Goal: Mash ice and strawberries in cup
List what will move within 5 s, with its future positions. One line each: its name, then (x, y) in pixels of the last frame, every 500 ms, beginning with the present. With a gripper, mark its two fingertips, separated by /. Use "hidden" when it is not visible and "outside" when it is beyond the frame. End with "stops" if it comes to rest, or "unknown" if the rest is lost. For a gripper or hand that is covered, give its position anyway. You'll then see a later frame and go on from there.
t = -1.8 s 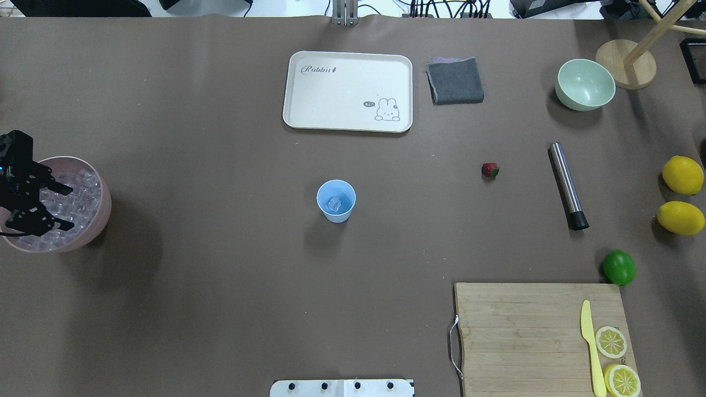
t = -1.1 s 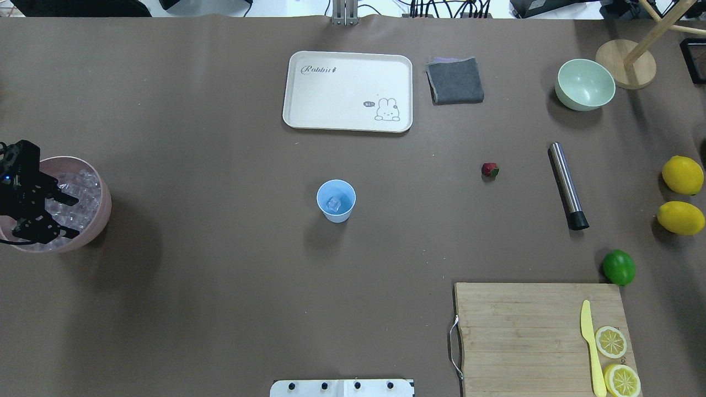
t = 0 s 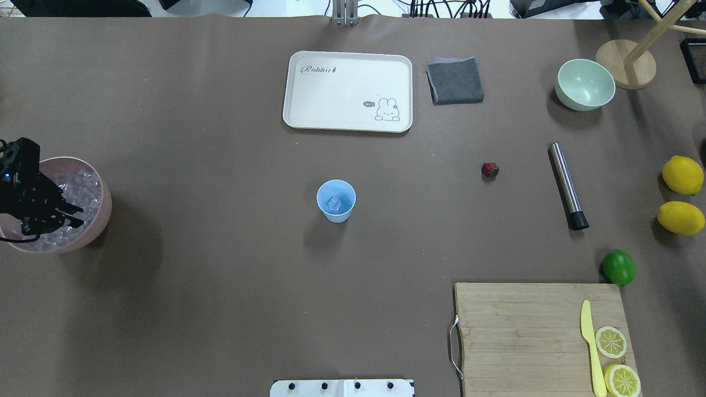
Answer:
clear ice cube: (82, 216) (76, 191) (84, 163) (120, 127) (164, 130) (229, 149) (269, 164) (307, 178) (338, 191) (337, 199) (336, 202)
robot's left gripper: (81, 213)/(82, 224) (75, 200)/(75, 211) (72, 160)/(72, 169) (116, 119)/(117, 127) (162, 124)/(164, 131) (224, 140)/(228, 147) (291, 155)/(297, 162) (331, 166)/(338, 173) (337, 181)/(344, 188) (334, 190)/(342, 197) (328, 188)/(342, 202)

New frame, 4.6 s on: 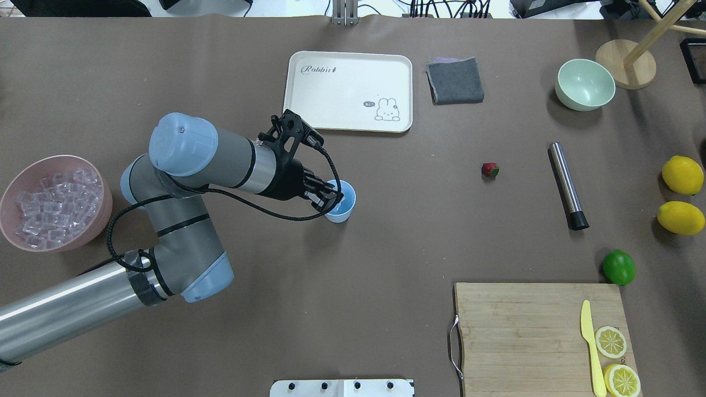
robot's left gripper: (334, 190)/(341, 197) (321, 183)/(342, 205) (287, 164)/(309, 190) (225, 137)/(243, 163) (176, 128)/(193, 154) (138, 141)/(152, 169) (104, 155)/(112, 187) (86, 158)/(94, 191) (71, 157)/(78, 190) (68, 164)/(75, 196) (60, 178)/(67, 209)

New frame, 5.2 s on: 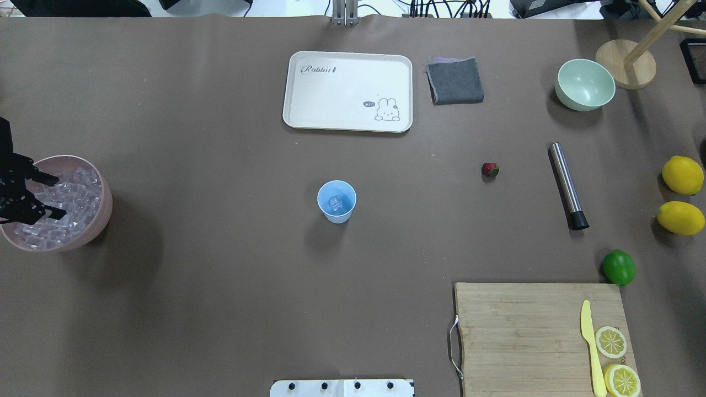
robot's left gripper: (57, 183)/(64, 214) (55, 190)/(61, 222) (56, 199)/(60, 224) (56, 207)/(59, 224) (55, 208)/(58, 227) (55, 209)/(58, 227) (56, 209)/(59, 228) (56, 210)/(58, 228) (53, 208)/(55, 227) (43, 204)/(45, 223) (33, 198)/(36, 217)
robot's right gripper: outside outside outside outside (701, 170)/outside (698, 169)/outside stops

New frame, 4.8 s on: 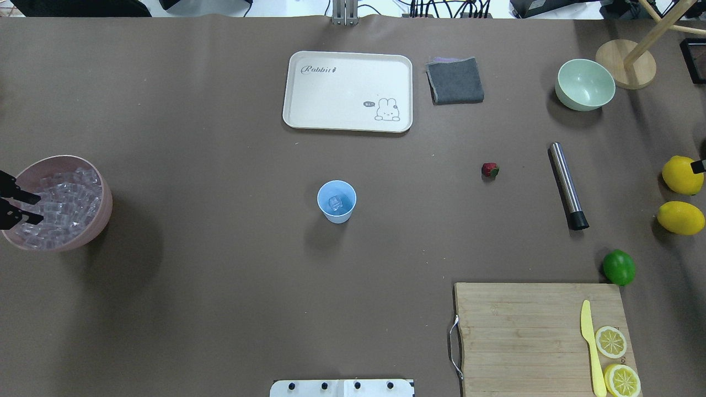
robot's left gripper: (38, 202)/(41, 220) (31, 197)/(34, 216) (31, 197)/(34, 216) (29, 197)/(32, 218) (22, 194)/(26, 225) (23, 196)/(27, 224) (21, 194)/(26, 223) (25, 195)/(31, 224) (34, 196)/(39, 226) (34, 198)/(39, 227) (40, 208)/(42, 219)

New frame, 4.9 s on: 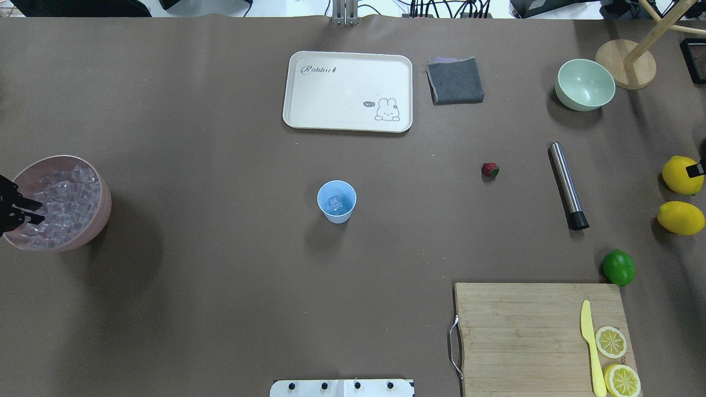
robot's left gripper: (38, 205)/(41, 222) (42, 210)/(42, 210) (42, 207)/(43, 207) (34, 197)/(40, 219) (28, 196)/(37, 223) (27, 195)/(36, 222) (37, 188)/(46, 215) (58, 191)/(65, 219) (56, 199)/(63, 226) (61, 207)/(67, 233) (68, 214)/(70, 223)

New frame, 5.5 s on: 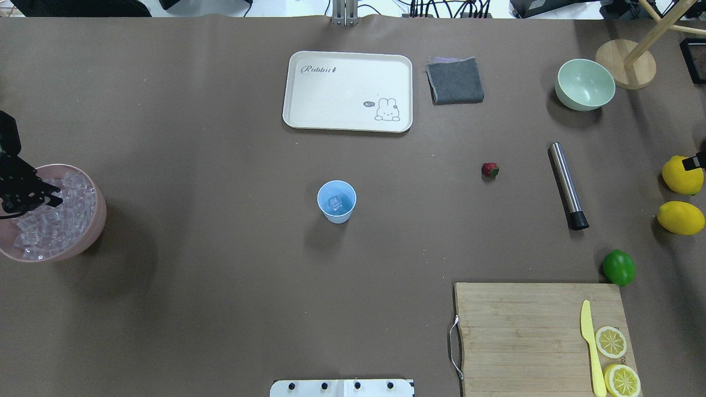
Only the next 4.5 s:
clear ice cube: (61, 195) (87, 142) (154, 139) (227, 144) (299, 148) (329, 178) (338, 202) stops
robot's left gripper: (58, 195)/(61, 204) (81, 142)/(84, 150) (170, 91)/(175, 98) (251, 94)/(257, 101) (303, 132)/(310, 139) (333, 176)/(340, 182) (334, 192)/(342, 200) (321, 171)/(346, 194) (266, 110)/(294, 132) (164, 53)/(190, 75)
robot's right gripper: (686, 166)/outside (686, 166)/outside (686, 167)/outside (683, 162)/outside (684, 153)/outside (684, 151)/outside (681, 143)/outside (679, 141)/outside (685, 130)/outside (675, 111)/outside

